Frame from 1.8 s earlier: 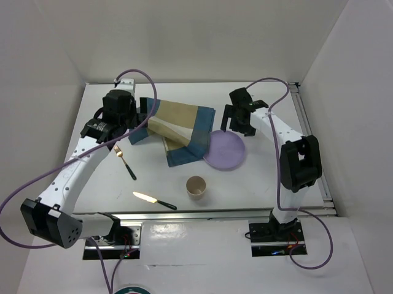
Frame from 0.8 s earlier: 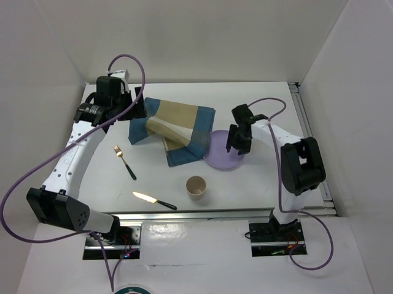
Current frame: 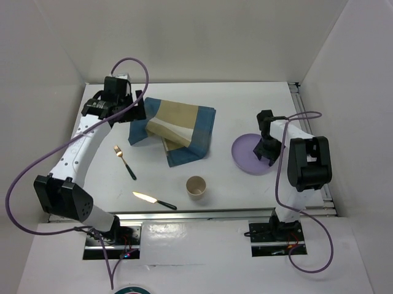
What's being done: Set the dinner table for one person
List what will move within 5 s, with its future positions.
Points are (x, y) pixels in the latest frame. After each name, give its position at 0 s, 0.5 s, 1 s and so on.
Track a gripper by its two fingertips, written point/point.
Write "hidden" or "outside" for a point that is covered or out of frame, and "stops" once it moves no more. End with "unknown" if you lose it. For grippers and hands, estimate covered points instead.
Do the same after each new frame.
blue and tan cloth placemat: (174, 129) (174, 129) (180, 129) (175, 132) (168, 132) (163, 128) (175, 119) (193, 109) stops
robot's left gripper: (121, 118)/(143, 115) (117, 113)/(135, 107) (149, 113)/(149, 113) (163, 101)/(163, 101) (153, 94)/(153, 94) (153, 91)/(153, 91) (154, 94)/(154, 94) (154, 113)/(166, 107) (154, 140)/(168, 129) (160, 146)/(167, 132) (167, 128)/(168, 127)
robot's right gripper: (261, 159)/(271, 165) (215, 121)/(234, 126) (176, 147)/(194, 143) (153, 140)/(173, 137) (168, 132)/(188, 132) (173, 133)/(188, 126) (192, 108)/(192, 108) (207, 100)/(223, 99) (225, 117)/(241, 124) (227, 122)/(241, 132) (222, 114)/(230, 130)

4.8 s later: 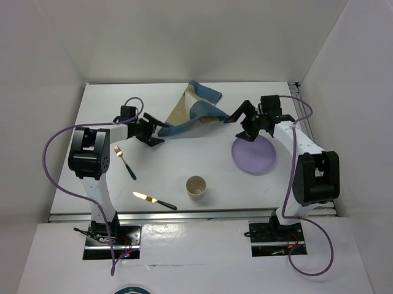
blue and tan cloth placemat: (195, 108) (196, 108) (197, 108) (195, 104) (190, 87) (179, 101) (176, 117) (178, 133) (179, 135) (181, 136) (190, 140)
robot's left gripper: (163, 140)/(168, 126) (168, 127)/(168, 127) (167, 124)/(167, 124) (165, 121)/(165, 121) (142, 76)/(142, 76) (116, 71)/(116, 71) (116, 90)/(116, 90) (130, 95)/(142, 84) (137, 120)/(137, 120) (147, 139)/(147, 139) (154, 141)/(154, 141)
robot's right gripper: (225, 122)/(236, 135) (219, 118)/(223, 135) (225, 108)/(227, 124) (222, 106)/(222, 106) (229, 79)/(229, 79) (236, 69)/(236, 69) (223, 91)/(223, 91) (212, 91)/(224, 97) (208, 123)/(208, 123) (212, 138)/(212, 138) (225, 142)/(225, 142)

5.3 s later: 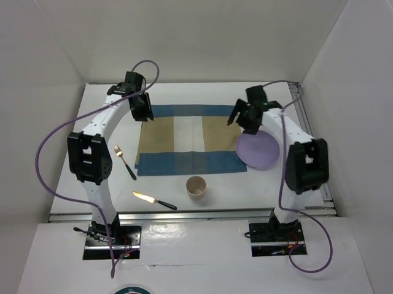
purple plate: (258, 149) (258, 149) (258, 149) (261, 136) (198, 126) (191, 136) stops
beige cup: (196, 187) (196, 187) (196, 187) (196, 187) (196, 187) (196, 187) (196, 187) (196, 187) (196, 178) (200, 138) (227, 106)
robot's left gripper: (147, 121)/(153, 119) (155, 131)/(165, 129) (160, 139)/(170, 138) (162, 133)/(171, 132) (150, 122)/(161, 120) (145, 126)/(156, 123) (138, 127)/(157, 123) (134, 127)/(153, 122) (135, 129)/(155, 124) (135, 137)/(152, 133) (121, 151)/(140, 143)
robot's right gripper: (229, 124)/(244, 132) (266, 162)/(277, 178) (263, 162)/(268, 170) (272, 155)/(272, 155) (217, 128)/(217, 128) (206, 140)/(213, 143) (202, 127)/(220, 129) (193, 190)/(210, 184) (202, 185)/(205, 184) (209, 138)/(210, 138) (235, 105)/(236, 105)

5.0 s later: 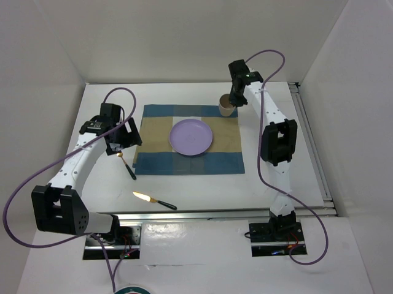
gold fork with dark handle: (125, 162) (125, 162) (125, 162) (125, 162) (126, 162) (126, 152) (153, 138) (157, 141) stops
gold knife with dark handle: (155, 200) (155, 200) (155, 200) (155, 200) (155, 200) (155, 200) (155, 200) (155, 200) (155, 200) (155, 200) (164, 192)
robot's left gripper: (121, 151)/(140, 143) (120, 152)/(139, 144) (119, 159)/(138, 150) (123, 170)/(136, 162) (126, 170)/(131, 166) (125, 159)/(128, 157) (153, 144)/(157, 144) (152, 147)/(160, 147) (136, 126)/(155, 124) (113, 123)/(133, 116) (116, 126)/(136, 119)
robot's right gripper: (235, 106)/(236, 106) (236, 110)/(236, 110) (227, 111)/(241, 114) (227, 96)/(246, 101) (235, 93)/(255, 98) (236, 102)/(256, 106) (234, 127)/(254, 130) (233, 128)/(255, 131) (177, 185)/(194, 172) (162, 209)/(172, 195) (163, 200)/(163, 200)

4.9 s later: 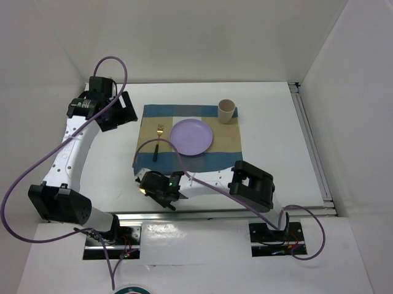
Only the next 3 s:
gold knife with dark handle: (156, 198) (197, 165) (227, 143) (227, 140) (224, 142) stops
robot's left gripper: (116, 126)/(135, 119) (116, 115)/(136, 107) (120, 118)/(139, 109) (120, 119)/(140, 111) (121, 122)/(141, 114) (122, 121)/(141, 113) (122, 117)/(141, 108)
robot's right gripper: (162, 202)/(164, 200) (189, 173)/(191, 172) (228, 149)/(230, 150) (226, 146)/(228, 146) (218, 146)/(231, 147) (244, 124)/(264, 132) (272, 138)/(288, 151)

